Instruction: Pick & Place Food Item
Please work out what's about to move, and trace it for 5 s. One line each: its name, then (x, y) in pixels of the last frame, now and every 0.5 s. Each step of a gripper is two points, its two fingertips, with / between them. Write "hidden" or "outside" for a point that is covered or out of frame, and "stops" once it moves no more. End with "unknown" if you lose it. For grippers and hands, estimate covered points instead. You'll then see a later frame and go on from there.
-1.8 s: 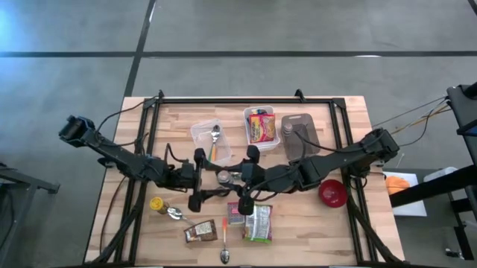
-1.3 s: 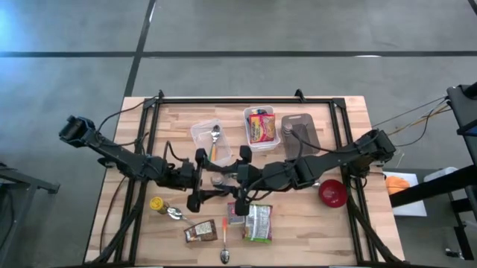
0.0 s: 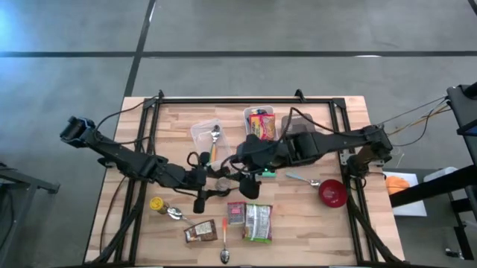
robot's left gripper: (229, 180)/(228, 191) (230, 176)/(230, 187) (230, 175)/(230, 186) (230, 176)/(230, 186) (230, 176)/(230, 186) (230, 176)/(230, 186) (230, 176)/(230, 186) (230, 176)/(230, 186) (230, 166)/(232, 188) (222, 164)/(224, 181) (211, 162)/(212, 175)
robot's right gripper: (228, 178)/(231, 163) (225, 181)/(228, 167) (226, 188)/(228, 173) (223, 182)/(226, 168) (223, 183)/(226, 169) (221, 183)/(224, 169) (221, 182)/(224, 170) (222, 180)/(224, 171) (232, 172)/(235, 163) (261, 143)/(267, 136) (289, 126)/(296, 122)

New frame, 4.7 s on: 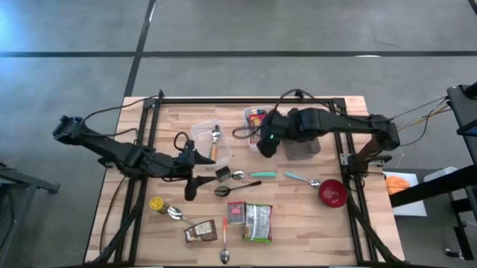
robot's right gripper: (268, 134)/(275, 128) (286, 128)/(292, 125) (287, 134)/(293, 132) (285, 133)/(292, 131) (284, 136)/(291, 134) (282, 137)/(291, 134) (281, 140)/(294, 135) (282, 142)/(295, 137) (279, 172)/(290, 164) (278, 176)/(288, 168) (283, 194)/(292, 185)

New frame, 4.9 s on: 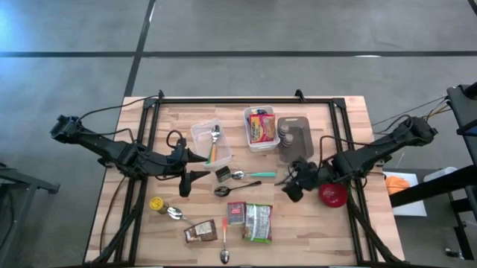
green-edged snack bag: (258, 223) (258, 223) (258, 223) (258, 223) (258, 223) (258, 223) (258, 220) (258, 220) (258, 215) (258, 197) (257, 169)
robot's right gripper: (282, 190)/(291, 181) (277, 217)/(281, 201) (263, 221)/(267, 203) (268, 213)/(272, 197) (268, 212)/(271, 199) (267, 214)/(269, 202) (267, 210)/(267, 205) (266, 209)/(266, 208) (266, 207)/(266, 206) (265, 194)/(265, 193) (264, 163)/(264, 163)

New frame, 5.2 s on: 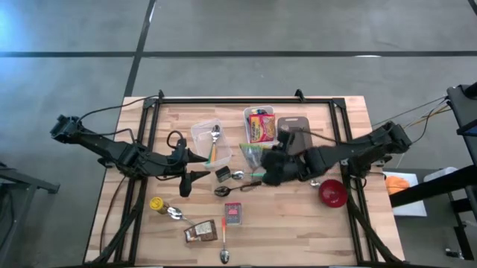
green-edged snack bag: (256, 156) (256, 142) (257, 131) (261, 135) stops
robot's right gripper: (264, 150)/(264, 149) (265, 123)/(265, 123) (264, 126)/(264, 126) (269, 131)/(269, 131) (266, 138)/(267, 138) (266, 140)/(267, 138) (264, 143)/(269, 135) (281, 168)/(286, 160) (297, 183)/(301, 174) (301, 186)/(305, 179) (301, 184)/(306, 177)

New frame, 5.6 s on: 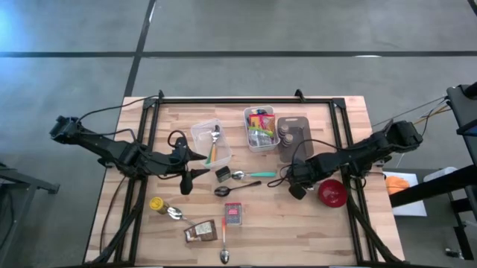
blue-handled spoon: hidden hidden (274, 196) (257, 190) (244, 185) stops
robot's left gripper: (207, 158)/(210, 170) (207, 158)/(210, 170) (223, 175)/(224, 184) (226, 190)/(227, 199) (223, 190)/(223, 201) (221, 181)/(221, 195) (230, 182)/(228, 195) (238, 180)/(235, 192) (241, 176)/(239, 188) (244, 180)/(241, 193) (243, 181)/(240, 192)
robot's right gripper: (301, 182)/(301, 182) (293, 191)/(293, 191) (270, 198)/(270, 198) (254, 198)/(254, 197) (256, 193)/(256, 193) (266, 188)/(266, 187) (268, 183)/(269, 180) (276, 175)/(277, 172) stops

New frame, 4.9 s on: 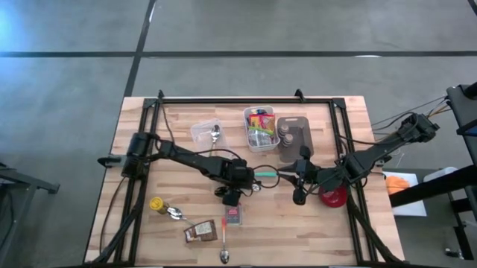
blue-handled spoon: (243, 185) (243, 185) (241, 188) (241, 188) (241, 188) (241, 188) (245, 187) (239, 154) (220, 134) (211, 134) (208, 137)
robot's left gripper: (243, 180)/(240, 192) (242, 186)/(240, 192) (241, 189)/(239, 195) (241, 188)/(240, 193) (241, 188)/(240, 193) (240, 190)/(240, 191) (243, 188)/(243, 189) (241, 161)/(241, 162) (222, 135)/(222, 135) (213, 136)/(213, 136) (211, 139)/(211, 139)

